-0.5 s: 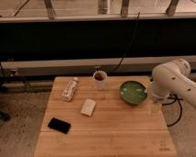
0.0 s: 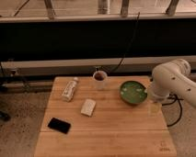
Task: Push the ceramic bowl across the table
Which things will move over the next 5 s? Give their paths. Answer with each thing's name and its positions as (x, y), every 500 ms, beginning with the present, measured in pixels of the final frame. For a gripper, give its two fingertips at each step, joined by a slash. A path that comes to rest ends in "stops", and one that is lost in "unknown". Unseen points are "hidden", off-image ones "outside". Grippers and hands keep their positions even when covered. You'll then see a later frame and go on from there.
robot's right gripper: (151, 113)/(145, 91) (151, 113)/(145, 91) (151, 113)/(145, 91) (148, 107)/(142, 86) (145, 103)/(140, 83) (143, 100)/(138, 81) (141, 98)/(136, 80) (140, 97)/(136, 79) (139, 96)/(135, 78) (138, 95)/(135, 78) (137, 95)/(133, 78)

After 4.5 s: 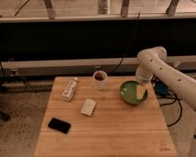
robot's right gripper: (138, 95)/(135, 78) (137, 95)/(133, 78) (135, 95)/(132, 78) (133, 95)/(130, 78) (130, 95)/(127, 79) (128, 96)/(125, 79) (127, 96)/(123, 79) (125, 95)/(121, 80) (122, 92)/(120, 85) (119, 90)/(119, 89) (115, 92)/(114, 90)

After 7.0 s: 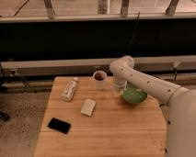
green ceramic bowl: (134, 93) (134, 93) (134, 93) (134, 93) (134, 93) (133, 93) (131, 96) (128, 98) (126, 99) (125, 101) (125, 101)
robot's right gripper: (115, 94)/(114, 92) (122, 93)/(122, 92) (125, 92)/(125, 91) (126, 93)/(126, 91) (126, 94)/(125, 91) (124, 98)/(122, 93) (121, 99)/(121, 98) (119, 101)/(118, 100) (117, 104)/(116, 103) (116, 105)/(115, 104) (115, 104)/(114, 103)

